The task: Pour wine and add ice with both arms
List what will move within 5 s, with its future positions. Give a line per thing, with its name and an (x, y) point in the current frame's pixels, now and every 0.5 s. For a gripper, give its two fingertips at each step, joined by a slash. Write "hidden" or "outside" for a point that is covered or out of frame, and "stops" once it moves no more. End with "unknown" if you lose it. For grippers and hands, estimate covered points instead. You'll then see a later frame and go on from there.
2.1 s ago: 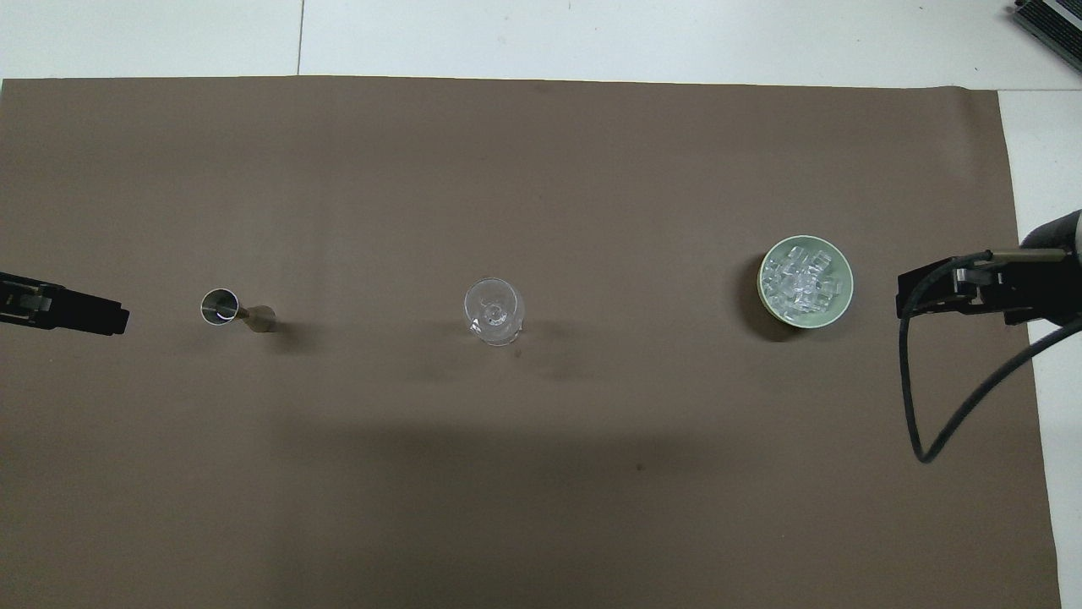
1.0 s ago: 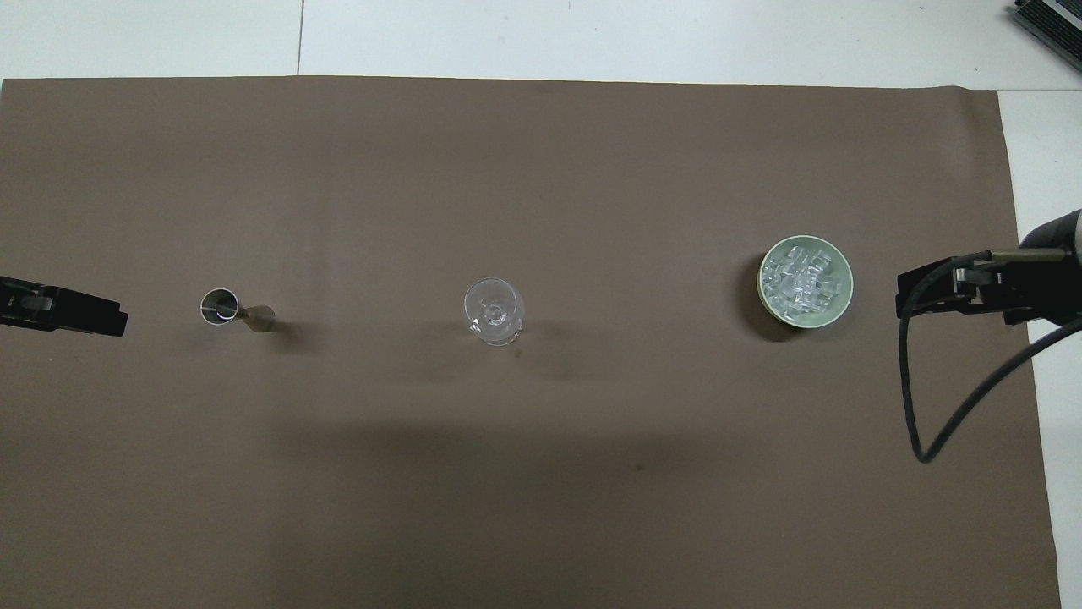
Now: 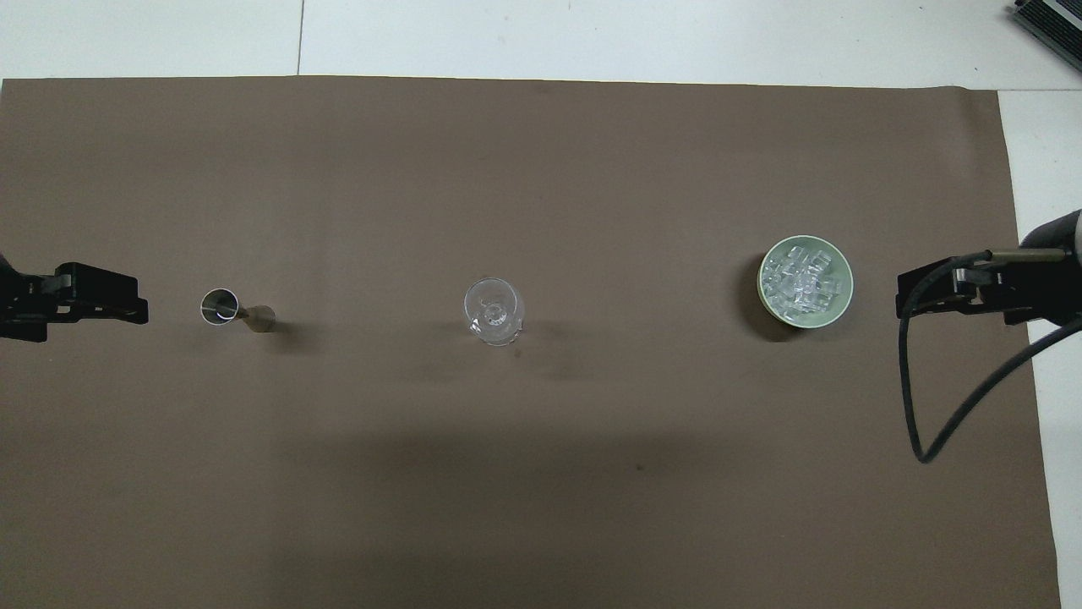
robot's left gripper: (138, 312)/(42, 330) (161, 296)/(78, 347) (160, 265)/(111, 338) (120, 246)/(98, 322) (142, 248)/(130, 318) (184, 262)/(178, 325) (221, 272)/(219, 332) (244, 276)/(244, 336) (248, 281)/(248, 341) (239, 282)/(240, 342) (241, 283)/(243, 333)

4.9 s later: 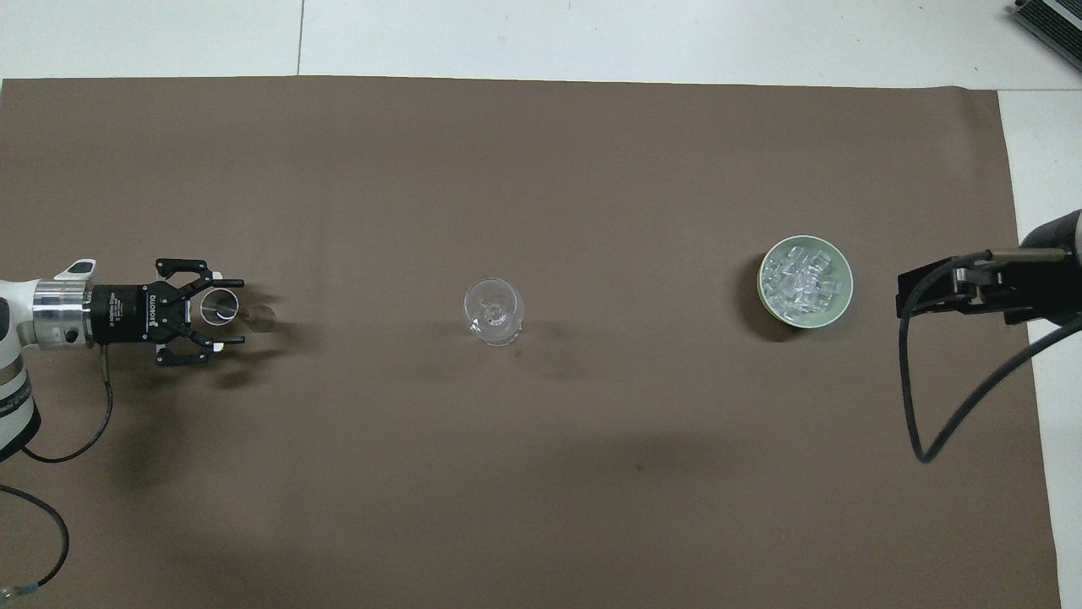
steel jigger: (237, 311) (237, 308) (233, 307) (227, 300) (225, 276) (262, 262) (322, 255) (366, 257) (407, 271) (433, 288) (449, 295)
robot's left gripper: (241, 284)/(243, 336) (247, 298)/(248, 315) (243, 299)/(244, 313) (239, 296)/(239, 310) (236, 269)/(236, 285) (274, 256)/(274, 272) (332, 250)/(333, 267) (378, 250)/(379, 266) (417, 270)/(418, 287) (432, 280)/(432, 297) (448, 287)/(447, 305)

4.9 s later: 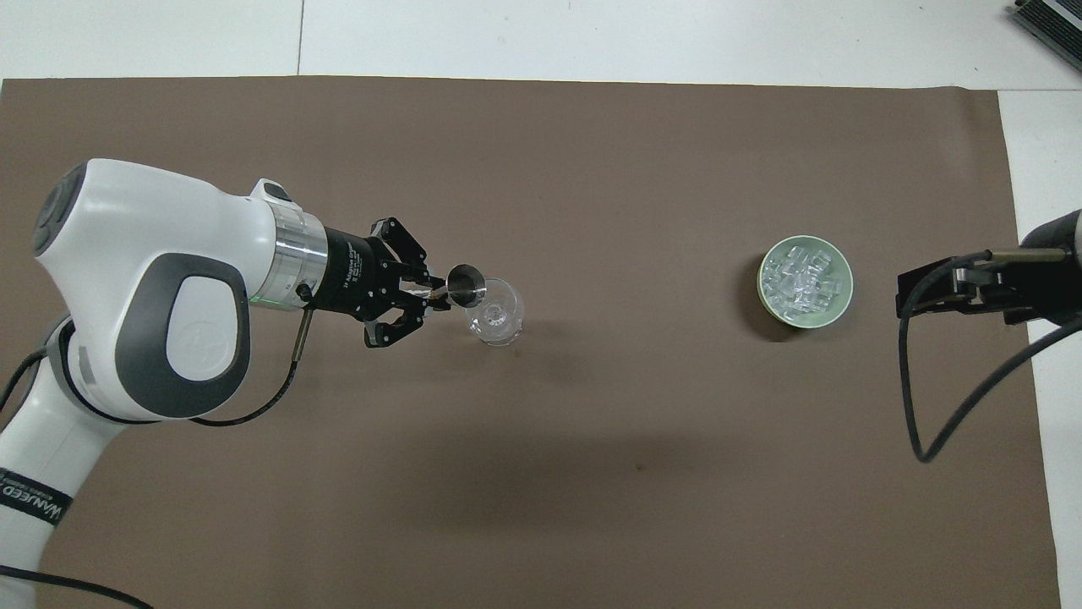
steel jigger: (448, 293) (453, 299) (457, 298) (462, 301) (465, 304) (462, 297) (460, 290) (462, 286) (465, 281) (463, 275) (461, 271)
robot's left gripper: (445, 284)/(444, 302) (450, 293)/(448, 310) (446, 287)/(444, 304) (447, 287)/(443, 304) (450, 289)/(445, 305) (449, 278)/(444, 294) (438, 268)/(432, 284) (442, 263)/(435, 279) (444, 260)/(437, 275) (445, 250)/(437, 266) (442, 247)/(434, 262)

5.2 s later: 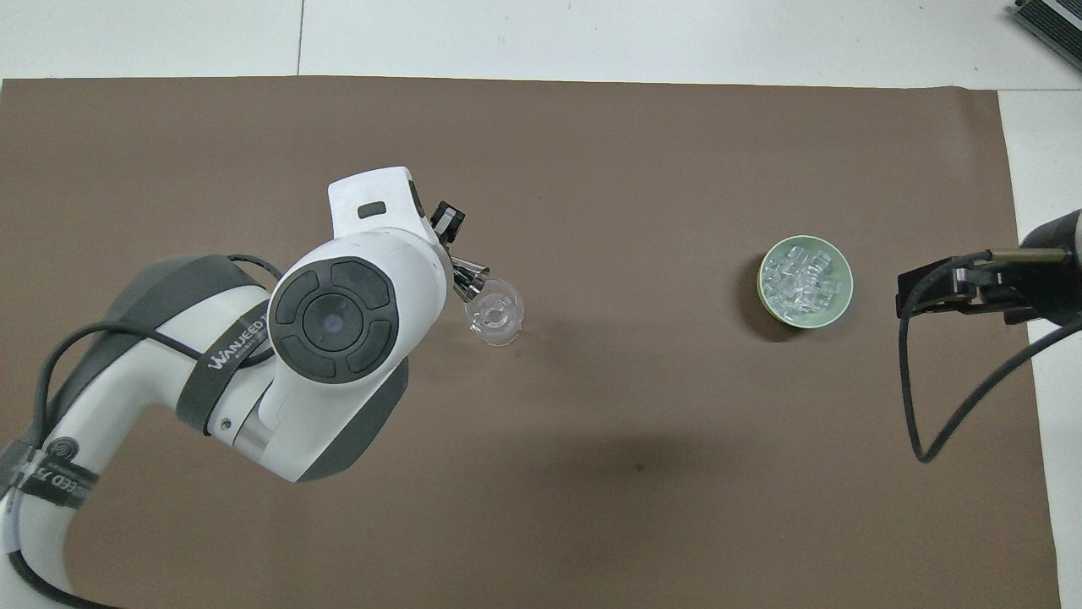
steel jigger: (460, 271) (459, 270) (462, 273) (467, 274) (467, 274) (467, 274) (469, 276) (471, 280) (425, 272) (357, 267) (312, 271)
robot's left gripper: (439, 246)/(431, 260) (436, 243)/(427, 257) (443, 247)/(434, 261) (444, 247)/(435, 262) (444, 247)/(435, 262) (444, 247)/(435, 262) (446, 248)/(437, 262) (457, 255)/(450, 270) (424, 253)/(419, 270) (359, 260)/(356, 277) (318, 265)/(316, 280)

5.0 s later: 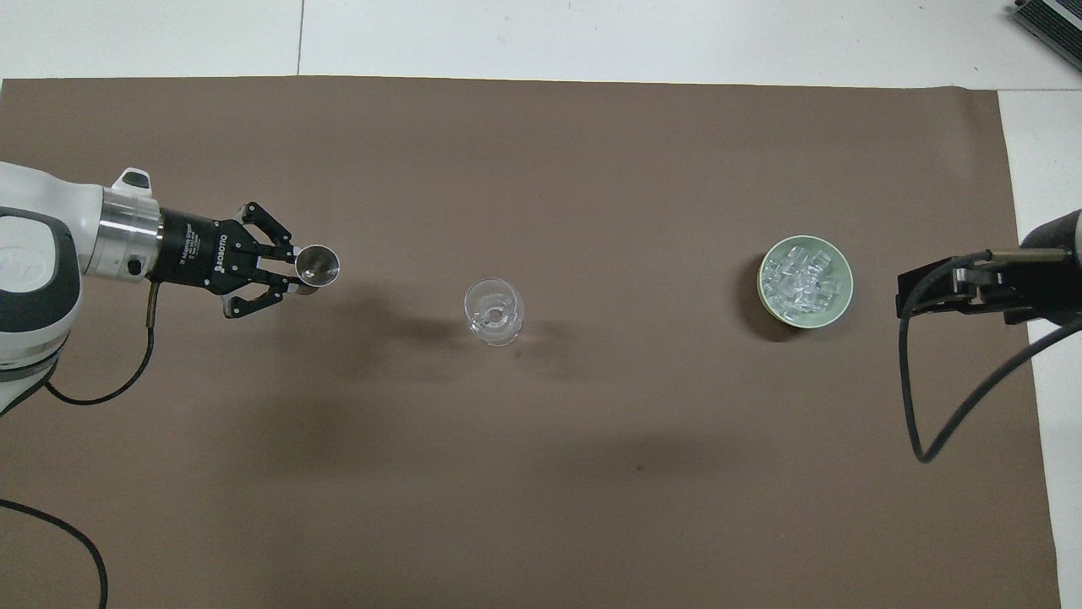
steel jigger: (311, 271) (277, 283) (265, 293) (258, 300) (259, 301) (259, 304) stops
robot's left gripper: (318, 265)/(316, 281) (284, 279)/(284, 294) (276, 284)/(277, 299) (266, 290)/(268, 305) (268, 293)/(270, 307) (268, 297)/(270, 310) (267, 296)/(270, 310) (266, 295)/(269, 312) (261, 288)/(267, 318) (242, 278)/(253, 338) (203, 285)/(209, 348)

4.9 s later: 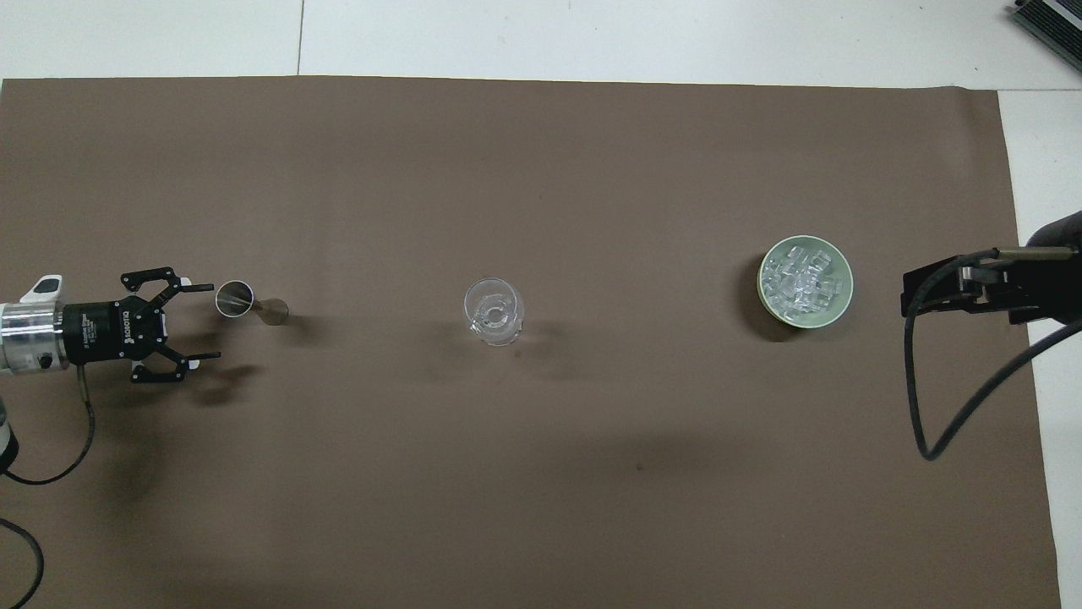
robot's left gripper: (211, 288)/(218, 350) (159, 269)/(154, 337) (139, 250)/(114, 315) (121, 216)/(75, 272) (116, 217)/(50, 256) (150, 227)/(63, 249) (131, 292)/(34, 299) (111, 282)/(9, 280) (137, 293)/(42, 291) (124, 298)/(26, 292) (111, 297)/(11, 293)
robot's right gripper: (1010, 311)/(909, 305) (1010, 311)/(909, 305) (1013, 311)/(911, 304) (1028, 311)/(926, 302) (1023, 291)/(922, 282) (1022, 285)/(923, 275) (1021, 273)/(924, 262) (971, 229)/(885, 219) (912, 224)/(837, 216) (869, 255)/(803, 247) (846, 283)/(786, 275)

